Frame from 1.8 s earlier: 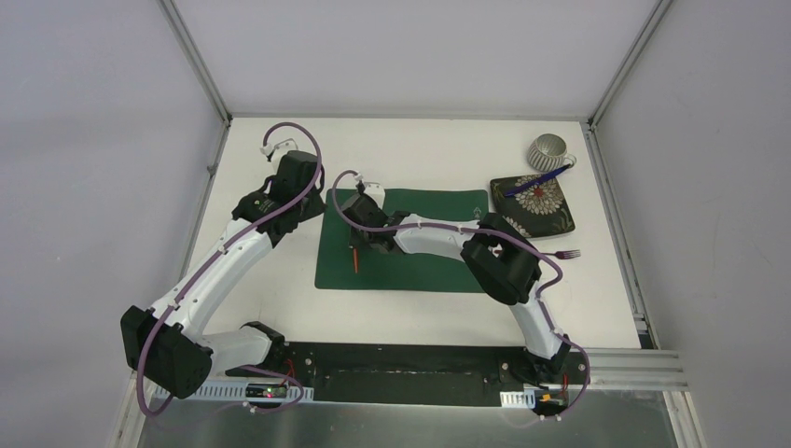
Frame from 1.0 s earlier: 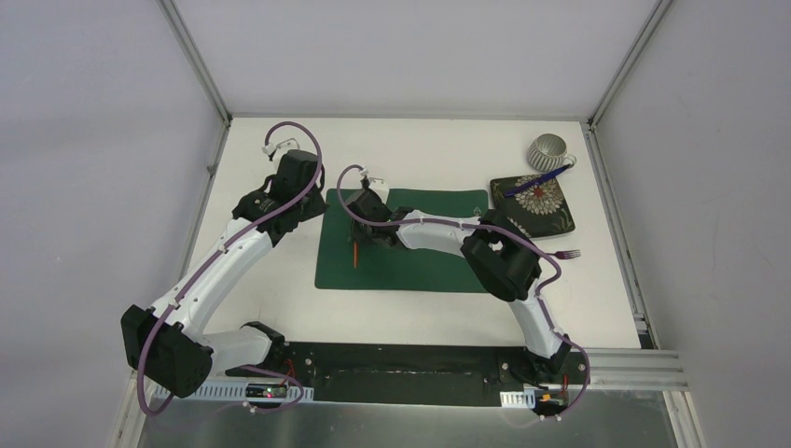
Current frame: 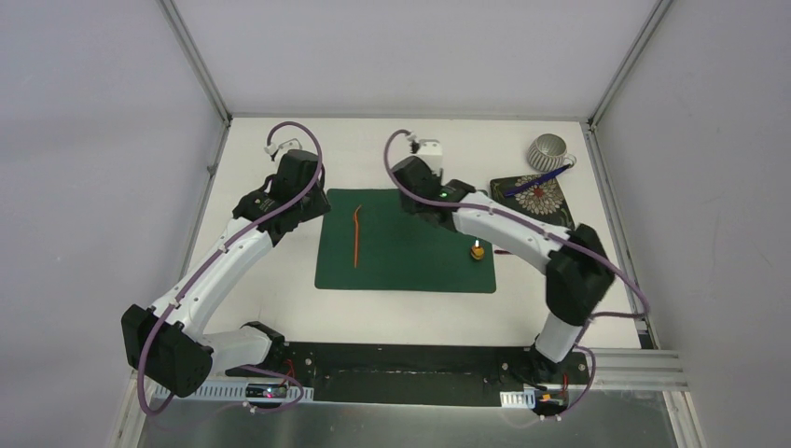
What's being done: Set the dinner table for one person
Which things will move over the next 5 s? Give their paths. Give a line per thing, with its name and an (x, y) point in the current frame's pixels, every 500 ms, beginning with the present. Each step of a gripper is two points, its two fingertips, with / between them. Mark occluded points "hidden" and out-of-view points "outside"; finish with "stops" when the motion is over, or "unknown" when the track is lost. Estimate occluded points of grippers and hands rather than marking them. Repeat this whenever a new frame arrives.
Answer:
left gripper: (326, 213)/(331, 209) (340, 210)/(345, 205) (343, 209)/(348, 204) (351, 208)/(356, 203) (360, 211)/(364, 205) (365, 214)/(368, 207) stops
right gripper: (404, 212)/(417, 215) (481, 245)/(493, 251) (530, 252)/(540, 259) (543, 256)/(552, 268) (556, 261)/(563, 263) (559, 259)/(565, 254) (555, 256)/(561, 251) (555, 256)/(559, 251) (556, 252)/(559, 247) (557, 250)/(561, 245) (562, 249)/(564, 244)

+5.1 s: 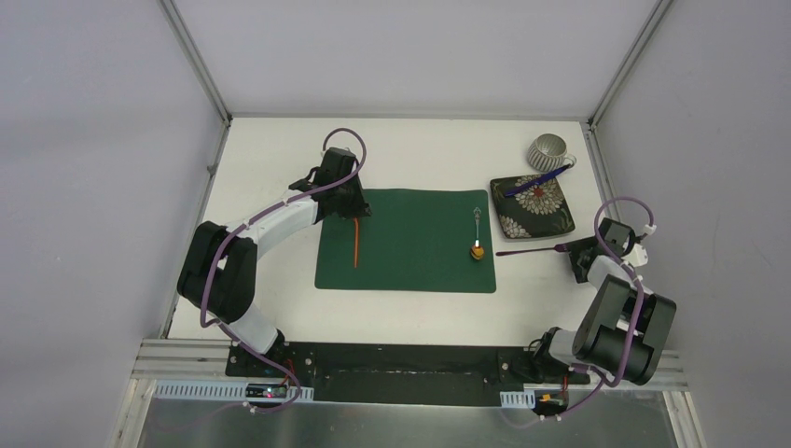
purple metal fork: (541, 250) (547, 246) (540, 234) (536, 230) (533, 245) (509, 233) (465, 205) (427, 201) (404, 217) (379, 235) (365, 236)
right gripper: (565, 249)/(566, 244) (567, 240)/(567, 234) (566, 238)/(569, 231) (564, 236)/(566, 231) (558, 251)/(559, 246) (532, 234)/(532, 229) (488, 198)/(486, 193) (445, 181)/(441, 178) (412, 190)/(406, 188) (384, 204)/(376, 202) (371, 206)/(364, 204)

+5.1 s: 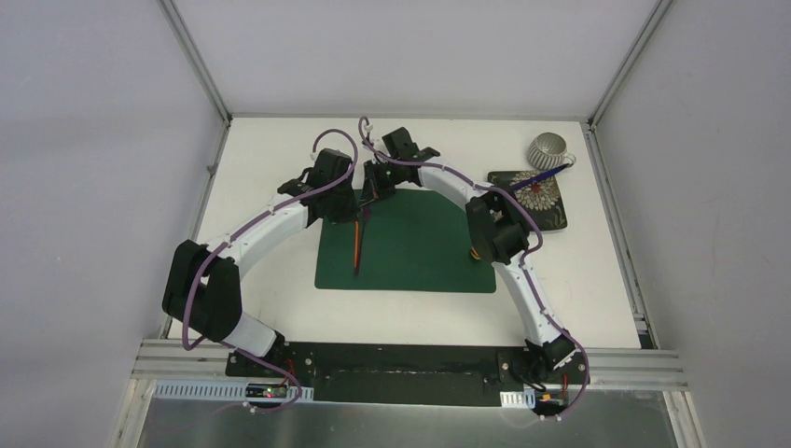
left gripper: (355, 222)/(360, 218) (355, 222)/(360, 218) (355, 222)/(360, 218) (353, 222)/(359, 217) (351, 222)/(358, 217) (349, 222)/(357, 216) (347, 222)/(356, 216) (345, 222)/(355, 215) stops
right gripper: (367, 207)/(361, 204) (367, 208)/(361, 206) (368, 210)/(361, 208) (370, 212)/(363, 210) (372, 215)/(365, 211) (373, 217)/(367, 213) (375, 219)/(369, 215) (377, 221)/(372, 217) (379, 223)/(374, 218) stops

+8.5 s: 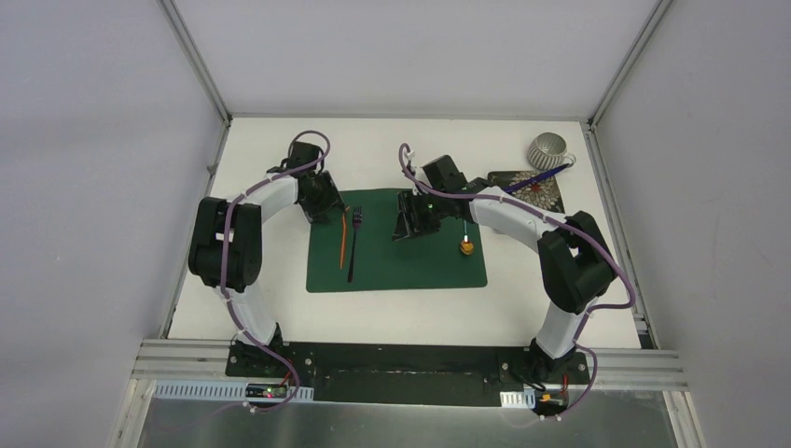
left gripper: (325, 223)/(345, 209) (326, 223)/(344, 209) (333, 214)/(344, 207) (338, 213)/(348, 210) (342, 217)/(352, 215) (341, 219)/(351, 217) (340, 219)/(349, 218) (339, 220)/(346, 219) (338, 221)/(343, 220) (333, 218)/(342, 215) (328, 225)/(344, 221)
right gripper: (394, 241)/(393, 234) (393, 241)/(392, 235) (392, 243)/(391, 237) (392, 245)/(391, 239) (393, 247)/(392, 241) (393, 248)/(392, 242) (393, 249)/(392, 242) (393, 249)/(392, 243) (393, 250)/(392, 244) (392, 251)/(391, 246) (391, 256)/(390, 251)

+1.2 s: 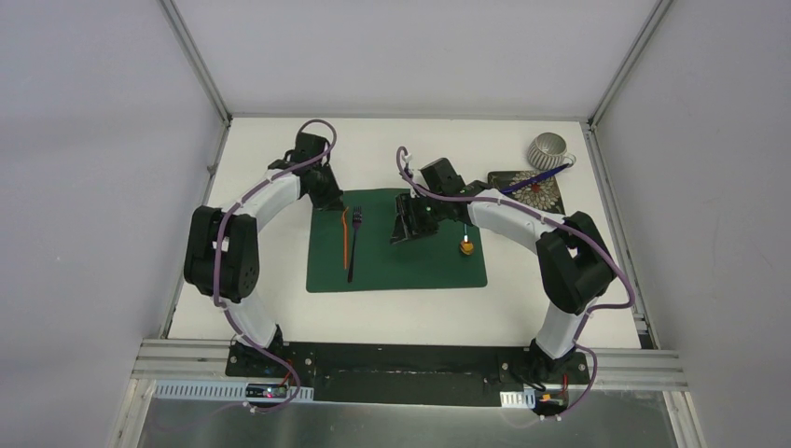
left gripper: (336, 210)/(345, 207) (340, 214)/(350, 212) (342, 218)/(353, 217) (341, 219)/(350, 218) (340, 220)/(347, 219) (338, 221)/(345, 220) (337, 221)/(342, 219) (331, 216)/(341, 212) (326, 236)/(347, 232) stops
right gripper: (392, 244)/(391, 238) (392, 246)/(391, 240) (393, 248)/(392, 241) (393, 248)/(392, 242) (393, 249)/(392, 243) (393, 249)/(392, 243) (393, 250)/(392, 244) (392, 252)/(391, 247) (390, 260)/(390, 255) stops

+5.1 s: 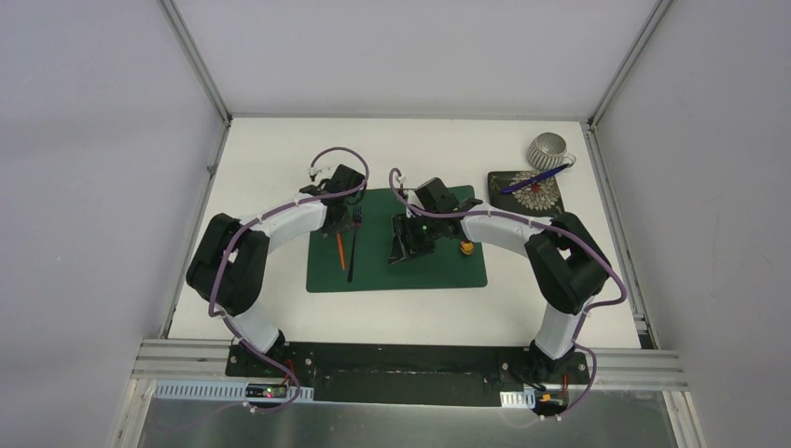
left gripper: (325, 236)/(350, 231) (327, 237)/(350, 231) (326, 235)/(345, 231) (327, 234)/(341, 232) (329, 234)/(341, 233) (332, 234)/(343, 233) (335, 234)/(345, 233) (337, 234)/(347, 233) (340, 234)/(349, 233) stops

